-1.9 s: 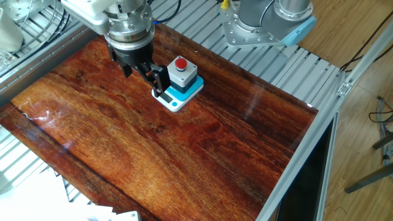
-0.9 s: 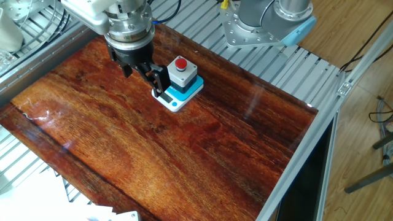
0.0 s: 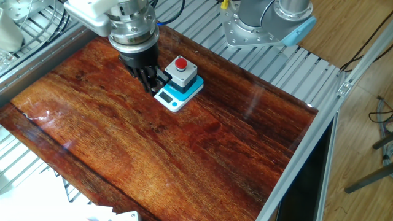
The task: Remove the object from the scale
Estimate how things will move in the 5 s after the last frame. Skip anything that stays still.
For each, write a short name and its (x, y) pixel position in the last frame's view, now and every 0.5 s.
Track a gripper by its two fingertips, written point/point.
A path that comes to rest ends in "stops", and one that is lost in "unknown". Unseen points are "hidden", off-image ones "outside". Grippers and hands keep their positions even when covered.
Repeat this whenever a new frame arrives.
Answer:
gripper: (153, 91)/(153, 91) (154, 93)/(154, 93) (156, 95)/(156, 95) (157, 96)/(157, 96) (157, 97)/(156, 97) (159, 98)/(159, 98) (166, 97)/(162, 95) (168, 81)/(159, 78) (170, 61)/(157, 57) (170, 58)/(157, 53) (180, 52)/(167, 47)

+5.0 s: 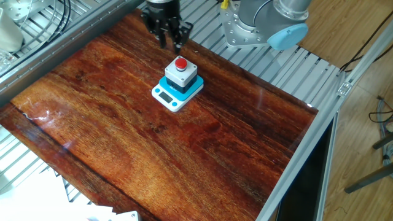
grey box with red push button: (181, 74) (181, 74) (181, 74) (181, 74) (181, 74) (181, 74) (180, 74) (179, 71) (175, 66) (173, 67) (173, 76)
gripper: (179, 52)/(165, 47) (190, 56)/(173, 50) (190, 59)/(174, 53) (191, 63)/(174, 57) (190, 65)/(175, 59) (189, 66)/(176, 61) (186, 65)/(178, 62) (183, 62)/(179, 60) (178, 55)/(176, 54) (176, 55)/(175, 55) (175, 62)/(174, 62)

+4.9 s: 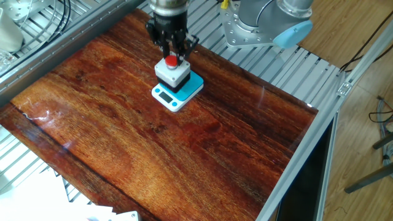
grey box with red push button: (173, 73) (173, 88) (168, 101) (165, 108) (159, 126) (151, 131) (145, 136) (145, 138) (149, 132) stops
gripper: (175, 61)/(174, 61) (174, 83)/(174, 83) (170, 90)/(170, 90) (167, 99)/(166, 99) (162, 114)/(162, 114) (151, 122)/(151, 122) (146, 125)/(146, 125) (147, 128)/(147, 127) (151, 123)/(150, 122) (152, 120)/(152, 120) (151, 124)/(151, 123)

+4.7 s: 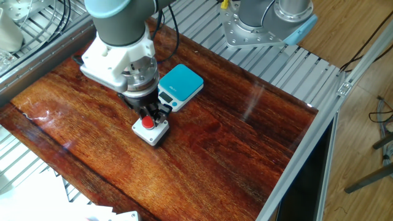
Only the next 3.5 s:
gripper: (152, 121)/(152, 121) (151, 124)/(150, 124) (157, 127)/(146, 122) (162, 117)/(146, 111) (163, 109)/(151, 105) (157, 102)/(155, 101) (151, 108)/(148, 106) (154, 99)/(151, 97)

